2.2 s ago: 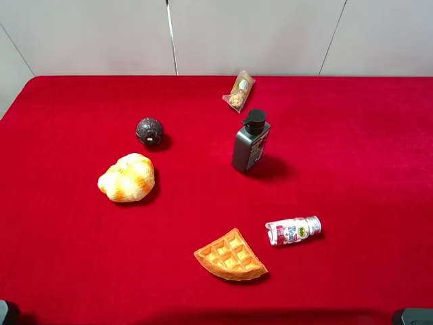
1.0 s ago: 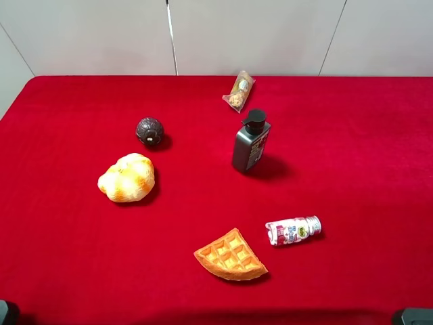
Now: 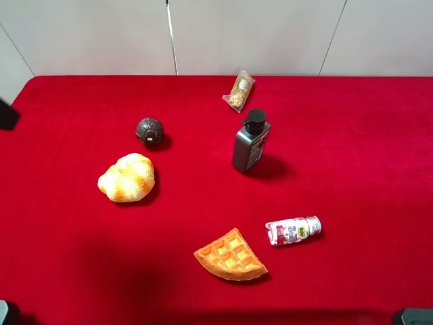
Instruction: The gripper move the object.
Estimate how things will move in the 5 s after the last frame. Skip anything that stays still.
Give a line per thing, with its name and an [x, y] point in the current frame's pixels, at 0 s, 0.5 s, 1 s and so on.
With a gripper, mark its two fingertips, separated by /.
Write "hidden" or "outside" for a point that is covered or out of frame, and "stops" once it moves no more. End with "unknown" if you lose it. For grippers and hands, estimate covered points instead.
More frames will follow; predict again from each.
dark pump bottle: [252, 142] [252, 142] [252, 142] [252, 142] [252, 142] [252, 142] [252, 142] [252, 142] [252, 142] [255, 137] [266, 117]
black robot gripper: [0, 110]/[16, 124] [25, 84]/[81, 97] [105, 59]/[155, 74] [178, 58]/[225, 77] [232, 70]/[276, 97] [237, 95]/[276, 125] [235, 116]/[271, 146] [237, 130]/[265, 155] [242, 138]/[257, 152] [248, 135]/[260, 148] [258, 115]/[271, 127]

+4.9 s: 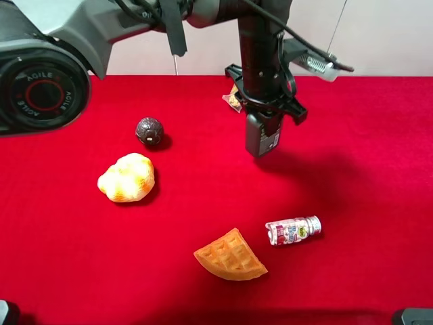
dark pump bottle: [265, 124] [269, 94] [247, 66] [197, 51] [136, 52] [120, 61] [112, 72] [104, 83] [108, 91] [113, 99] [116, 107]
black robot gripper: [257, 123]/[270, 135] [262, 92]/[275, 103] [241, 63]/[255, 72] [192, 49]/[207, 57] [132, 50]/[147, 56] [116, 61]/[131, 66] [109, 73]/[123, 79] [101, 86]/[115, 91] [105, 95]/[118, 101] [109, 102]/[122, 108] [112, 109]/[124, 114]

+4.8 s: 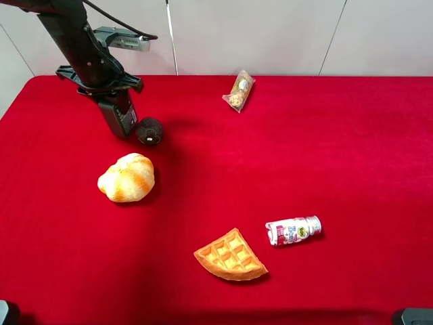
black robot gripper: [113, 108]/[126, 114] [109, 110]/[122, 116] [92, 107]/[129, 116] [78, 97]/[122, 108] [48, 77]/[103, 89] [10, 59]/[67, 71] [1, 55]/[11, 65] outside outside outside outside

